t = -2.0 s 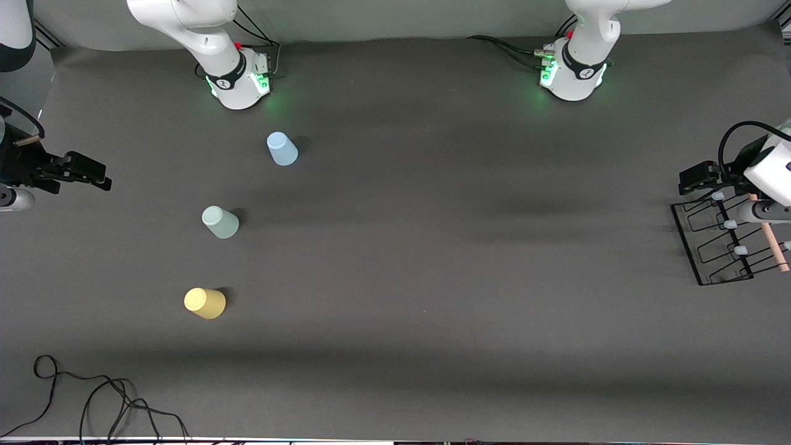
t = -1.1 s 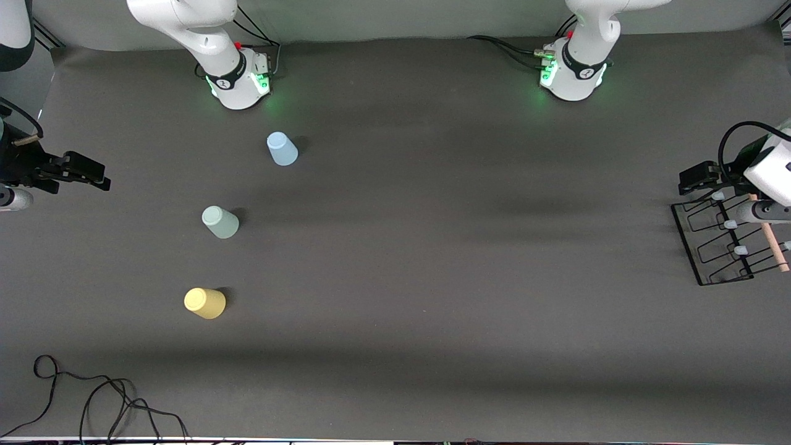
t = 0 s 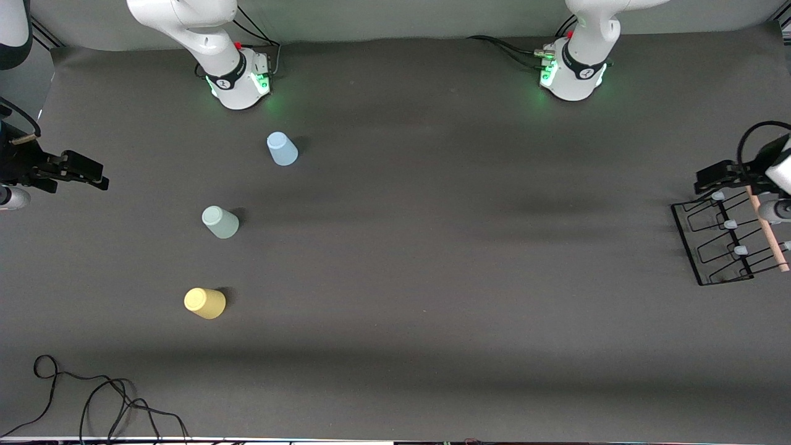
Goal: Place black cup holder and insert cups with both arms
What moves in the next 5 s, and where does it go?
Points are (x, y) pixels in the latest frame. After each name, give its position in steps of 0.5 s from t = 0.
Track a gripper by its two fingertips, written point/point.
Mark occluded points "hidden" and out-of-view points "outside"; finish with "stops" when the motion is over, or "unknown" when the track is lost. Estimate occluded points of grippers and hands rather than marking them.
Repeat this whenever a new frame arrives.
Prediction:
black wire cup holder with wooden handle: (732, 234) (732, 234) (732, 234) (732, 234) (732, 234) (724, 236) (699, 250) (613, 257) (524, 251) (436, 244) (382, 233)
robot's left gripper: (698, 189)/(750, 190) (757, 188)/outside (759, 208)/outside (738, 213)/(775, 218) (745, 214)/(761, 215) (744, 217)/(751, 218) (720, 231)/(728, 232) (630, 239)/(638, 239) (518, 228)/(526, 228) (418, 214)/(424, 213) (371, 205)/(377, 205)

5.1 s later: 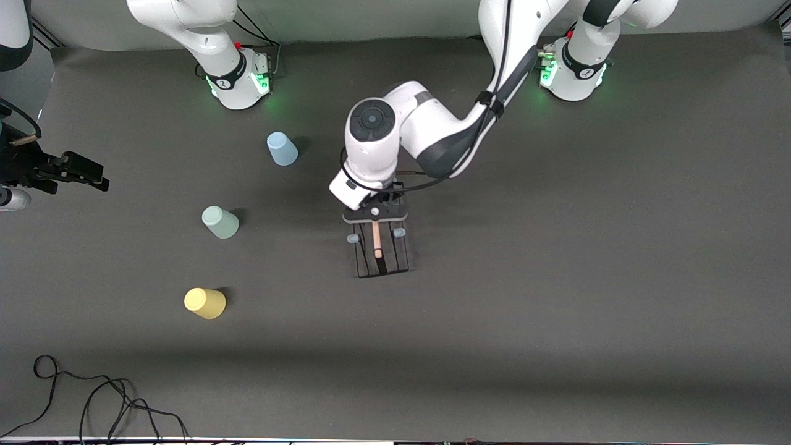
pale green cup: (220, 222) (220, 222) (220, 222) (220, 222) (218, 224) (215, 226) (213, 229) (238, 201) (265, 172) (333, 168) (343, 177)
robot's left gripper: (369, 204)/(375, 203) (352, 197)/(376, 196) (419, 199)/(463, 195) (580, 175)/(635, 181) (651, 191)/(704, 194) (647, 187)/(696, 189) (650, 185)/(702, 187) stops
robot's right gripper: (58, 189)/(106, 187) (60, 189)/(107, 187) (110, 173)/(154, 168) (144, 182)/(183, 177) (185, 209)/(218, 205) (197, 216)/(228, 214) (197, 222)/(219, 221) (172, 195)/(198, 194) (254, 157)/(277, 168) (324, 151)/(341, 168) (334, 161)/(349, 178)

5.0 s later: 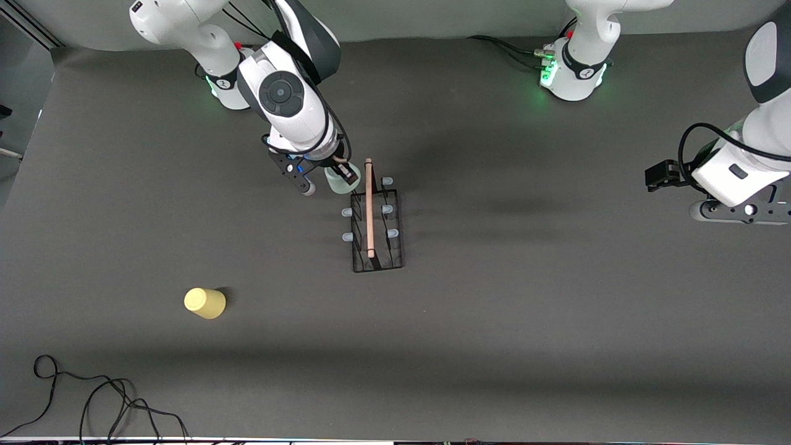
yellow cup: (205, 303) (205, 303) (205, 303) (205, 303) (205, 303) (205, 303) (205, 303) (206, 303) (197, 296) (192, 257) (242, 225)
robot's right gripper: (334, 161)/(350, 178) (342, 169)/(357, 187) (331, 160)/(353, 187) (248, 184)/(282, 204) (121, 248)/(163, 251) (163, 281)/(198, 282) (180, 292)/(213, 292) (186, 300)/(214, 300) (188, 299)/(210, 298) (148, 250)/(177, 250) (247, 207)/(272, 221)

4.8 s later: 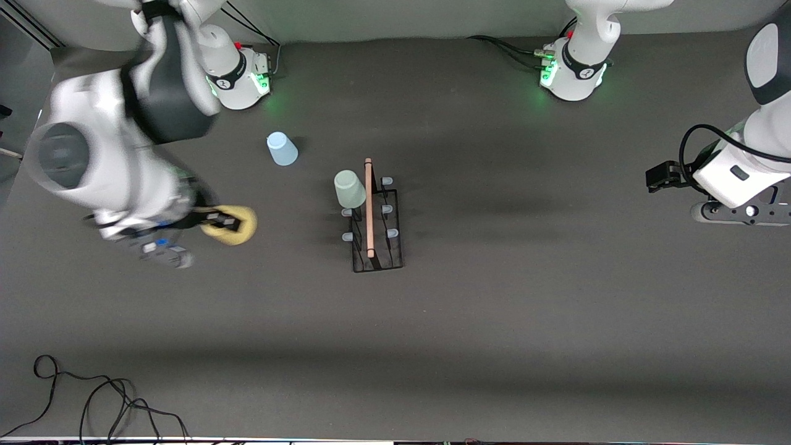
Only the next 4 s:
yellow cup: (230, 224) (270, 229) (311, 233) (344, 238) stops
robot's right gripper: (207, 218)/(234, 227) (302, 203)/(321, 222) (326, 214)/(343, 233) (333, 226)/(348, 244) (337, 226)/(358, 251) (320, 199)/(346, 228) (230, 182)/(270, 200) (130, 176)/(176, 180) (66, 177)/(114, 174)

